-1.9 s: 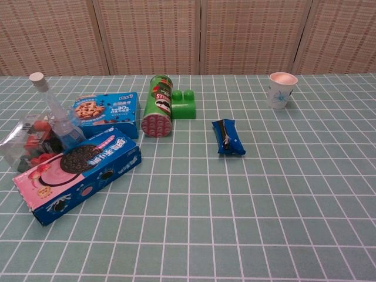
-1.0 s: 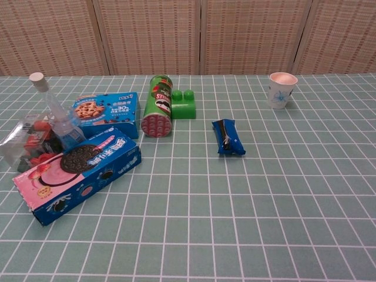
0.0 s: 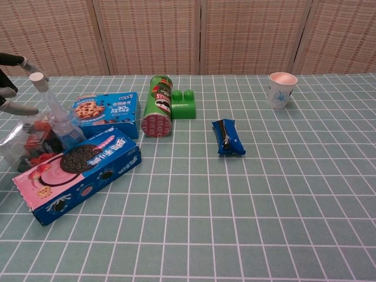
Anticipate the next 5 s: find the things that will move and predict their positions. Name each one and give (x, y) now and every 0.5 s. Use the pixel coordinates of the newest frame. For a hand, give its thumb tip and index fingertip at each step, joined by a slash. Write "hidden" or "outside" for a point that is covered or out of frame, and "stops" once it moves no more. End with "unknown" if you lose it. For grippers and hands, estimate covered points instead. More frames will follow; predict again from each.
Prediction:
clear test tube with white stopper: (55, 109) (55, 109) (55, 109) (56, 109) (56, 108) (57, 102) (47, 77) (26, 51) (6, 86) (6, 77) (7, 91)
left robot hand: (37, 111)/(48, 80) (58, 107)/(61, 87) (64, 110)/(62, 95) (71, 115)/(69, 99) (69, 103)/(67, 100) (71, 97)/(68, 95) (60, 70)/(55, 66) (32, 34)/(26, 29) outside outside outside

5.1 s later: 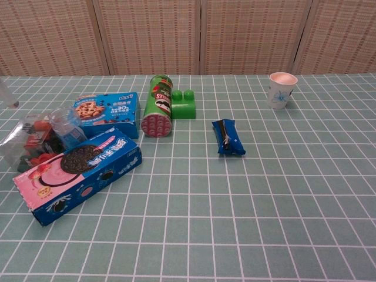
clear test tube with white stopper: (6, 96) (4, 97) (7, 74) hidden (6, 58) (28, 59) (37, 72) (47, 86) (54, 99) (53, 106) (54, 109)
left robot hand: outside outside outside outside outside (38, 45)/(31, 39) (50, 61)/(43, 57) (60, 77)/(55, 73) (66, 92)/(61, 89) (64, 103)/(70, 88) (49, 114)/(59, 78)

